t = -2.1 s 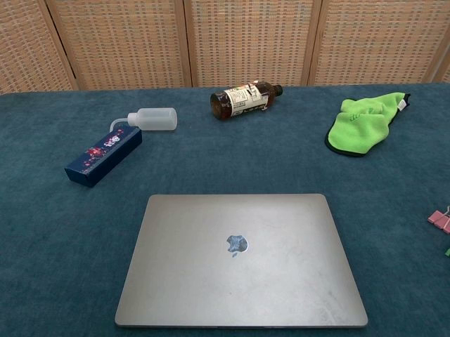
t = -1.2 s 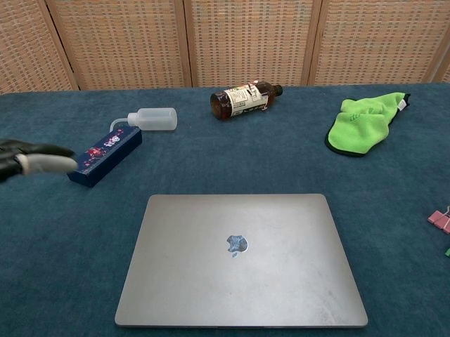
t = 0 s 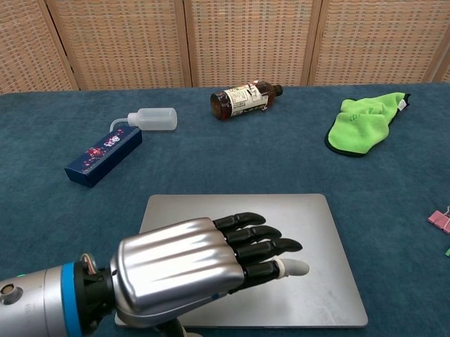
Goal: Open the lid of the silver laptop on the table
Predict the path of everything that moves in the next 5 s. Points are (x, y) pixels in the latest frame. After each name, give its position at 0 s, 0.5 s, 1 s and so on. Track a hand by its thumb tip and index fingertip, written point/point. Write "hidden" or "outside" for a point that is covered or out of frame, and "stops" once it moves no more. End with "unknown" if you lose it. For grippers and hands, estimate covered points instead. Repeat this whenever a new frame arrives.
silver laptop: (240, 258) (240, 258) (240, 258) (240, 251) (243, 231) (247, 211) (245, 201) (242, 196) (240, 194) (238, 193) (238, 191)
left robot hand: (202, 336)/(309, 268) (221, 336)/(321, 263) (230, 333)/(323, 263) (244, 322)/(323, 258) (248, 282)/(319, 228) (254, 221)/(312, 161) (252, 192)/(301, 129) (246, 182)/(292, 120) (240, 178)/(286, 117) (234, 177)/(279, 117) (223, 169)/(264, 109)
right robot hand: outside outside outside outside outside outside outside (391, 235)/(345, 222) (361, 233)/(312, 233) (352, 235)/(303, 232) (350, 233)/(303, 231)

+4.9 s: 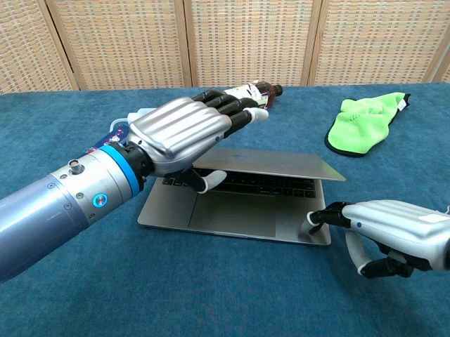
silver laptop: (238, 192) (239, 187) (241, 176) (242, 161) (243, 152) (243, 148) stops
left robot hand: (226, 173)/(268, 114) (212, 151)/(250, 91) (211, 125)/(242, 67) (206, 93)/(233, 36) (197, 70)/(220, 15) (191, 63)/(210, 9) (186, 63)/(204, 11) (188, 59)/(205, 9) (187, 56)/(201, 6) (177, 52)/(194, 6) (150, 26)/(170, 1)
right robot hand: (349, 232)/(302, 231) (352, 233)/(305, 229) (351, 233)/(306, 230) (351, 234)/(306, 230) (351, 234)/(306, 228) (348, 233)/(303, 227) (346, 234)/(302, 228) (348, 235)/(305, 230) (350, 235)/(308, 233) (360, 222)/(318, 220) (393, 166)/(341, 166)

